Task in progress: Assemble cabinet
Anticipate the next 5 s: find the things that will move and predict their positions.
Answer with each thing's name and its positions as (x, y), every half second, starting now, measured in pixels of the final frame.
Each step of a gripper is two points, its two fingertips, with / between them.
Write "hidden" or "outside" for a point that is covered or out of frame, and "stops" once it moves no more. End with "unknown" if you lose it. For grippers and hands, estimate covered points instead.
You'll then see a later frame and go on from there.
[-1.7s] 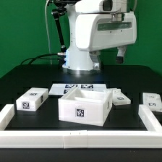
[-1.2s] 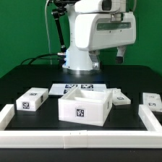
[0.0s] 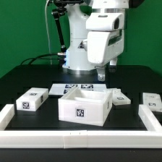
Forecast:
white cabinet body: (85, 106) (85, 106) (85, 106) (85, 106) (85, 106) (86, 106) (86, 105) (88, 106) (94, 109) (103, 112) (115, 115)
gripper: (103, 79)/(111, 72) (102, 84)/(106, 75) (100, 87)/(104, 79) (99, 93)/(104, 84) (98, 101)/(103, 92) (99, 99)/(102, 94) (101, 97)/(101, 97) (101, 97)/(101, 97) (101, 100)/(101, 100) (102, 101)/(102, 100) (118, 105)/(118, 105)

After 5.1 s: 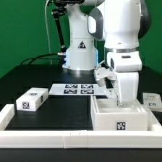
white cabinet body: (118, 116) (125, 119) stops
white cabinet door with handle: (153, 102) (153, 102) (153, 102) (153, 102) (153, 102) (153, 102) (153, 102) (153, 102) (153, 102) (153, 103) (150, 99)
gripper: (121, 106)/(120, 106) (127, 109)/(127, 109) (128, 111)/(125, 105) (126, 100)/(123, 91) (138, 87)/(139, 79) (147, 90)/(147, 82) (152, 96)/(151, 87) (151, 104)/(151, 94) (151, 101)/(151, 97) (151, 99)/(151, 98) (148, 95)/(148, 94)

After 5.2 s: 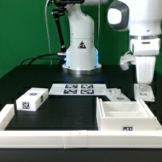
white cabinet door with handle: (144, 92) (132, 90) (124, 92) (126, 91) (126, 91) (126, 91) (126, 91) (126, 91) (128, 95) (128, 96) (130, 102)
gripper: (141, 89)/(141, 88) (131, 87)/(131, 86) (123, 89)/(123, 88) (124, 88)/(123, 87) (125, 88)/(124, 87) (124, 88)/(124, 87) (125, 88)/(124, 87) (125, 88)/(124, 87) (127, 92)/(127, 91) (127, 93)/(126, 92) (129, 99)/(129, 98)

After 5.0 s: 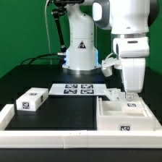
white cabinet door with handle: (130, 102) (131, 104) (132, 107) (133, 108) stops
gripper: (129, 99)/(129, 98) (131, 104)/(130, 103) (131, 105)/(131, 104) (130, 107)/(129, 102) (127, 93)/(128, 86) (124, 81)/(123, 76) (125, 83)/(120, 77) (123, 83)/(117, 78) (121, 85)/(112, 80) (119, 91)/(111, 85) (120, 96)/(113, 88)

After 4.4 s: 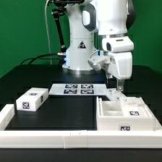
white cabinet door with handle: (117, 97) (117, 97) (117, 97) (116, 97) (115, 96) (109, 89) (106, 86) (104, 86) (103, 86) stops
gripper: (119, 90)/(110, 84) (120, 95)/(113, 88) (119, 95)/(115, 91) (117, 93)/(116, 93) (116, 93)/(115, 92) (108, 83)/(108, 82) (106, 81)/(105, 80) (100, 81)/(101, 80) (102, 82)/(102, 81) (107, 81)/(107, 80) (104, 82)/(104, 81)

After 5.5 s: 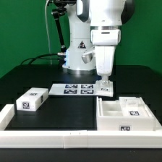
white cabinet door with handle: (104, 88) (105, 89) (106, 91) (107, 91) (107, 92) (108, 92) (109, 92) (108, 92) (108, 92) stops
gripper: (105, 84)/(105, 83) (106, 84)/(106, 84) (108, 87)/(108, 86) (107, 85)/(107, 85) (107, 86)/(107, 86) (109, 88)/(109, 87) (110, 88)/(110, 87) (109, 87)/(109, 87) (109, 87)/(109, 87) (108, 88)/(108, 87) (107, 88)/(107, 87)

